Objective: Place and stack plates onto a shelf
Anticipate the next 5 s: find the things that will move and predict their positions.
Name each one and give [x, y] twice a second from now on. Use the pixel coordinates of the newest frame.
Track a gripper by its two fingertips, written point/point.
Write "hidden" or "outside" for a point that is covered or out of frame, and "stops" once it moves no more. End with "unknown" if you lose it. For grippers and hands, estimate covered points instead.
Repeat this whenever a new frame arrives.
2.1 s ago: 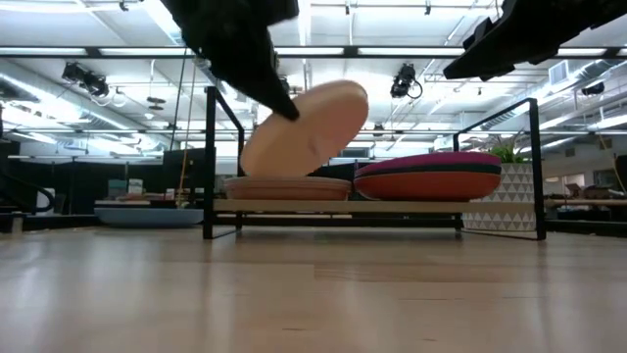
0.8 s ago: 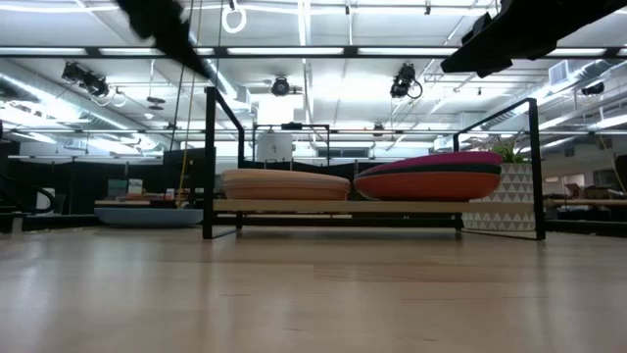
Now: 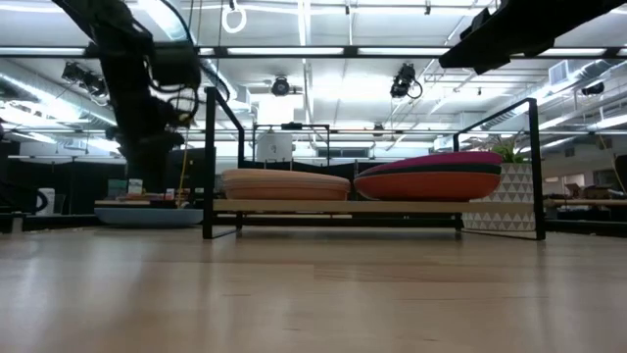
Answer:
blue plate: [150, 217] [149, 216] [155, 196] [235, 112] [347, 101] [423, 135] [426, 159] stops
robot's left gripper: [152, 185]/[158, 188] [154, 215]/[159, 219] [160, 198]/[160, 198] [250, 85]/[250, 85] [337, 95]/[337, 95] [391, 147]/[391, 147] [401, 129]/[398, 137] [394, 73]/[389, 69] [141, 71]/[101, 25] outside outside
robot's right gripper: [449, 58]/[442, 63] [450, 56]/[443, 62] [450, 56]/[443, 62] [449, 55]/[442, 60] [478, 10]/[470, 17] outside outside [506, 1]/[496, 9] [505, 16]/[495, 21] [470, 15]/[464, 16] [442, 17]/[435, 17]

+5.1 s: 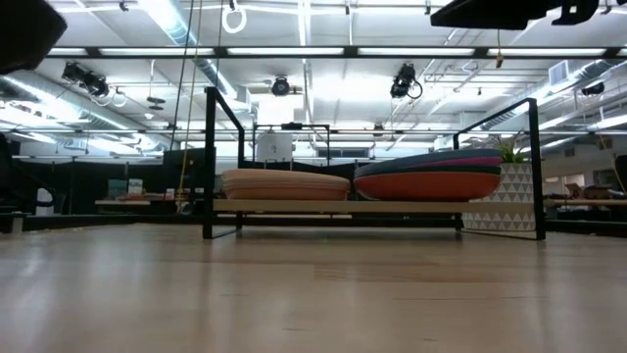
pale green plate: hidden hidden [178, 56] [273, 99] [299, 160] [286, 177] stops
robot's left gripper: outside outside outside [316, 97]/[316, 98] [286, 157]/[286, 157] [283, 146]/[281, 147] [306, 51]/[306, 44] [243, 38]/[235, 30] [187, 35]/[176, 27] [138, 26]/[122, 17] [103, 13]/[79, 2]
robot's right gripper: [440, 21]/[433, 21] [443, 16]/[435, 17] [442, 11]/[433, 13] [442, 13]/[434, 18] [461, 34]/[453, 39] [470, 24]/[462, 30] [494, 37]/[487, 41] [504, 50]/[499, 55] [550, 16]/[541, 22] outside outside/[561, 4]

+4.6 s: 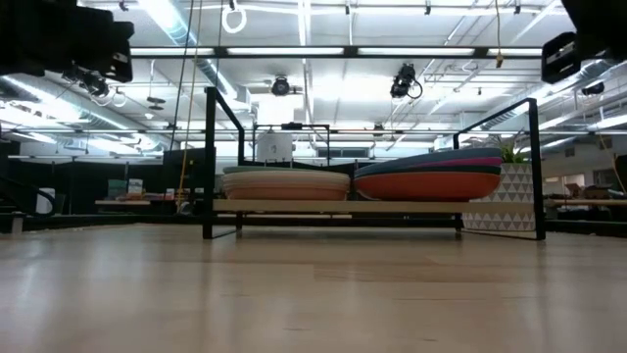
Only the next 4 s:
robot's left gripper: [131, 25]/[113, 17] [103, 15]/[79, 2] [81, 34]/[53, 17] stops

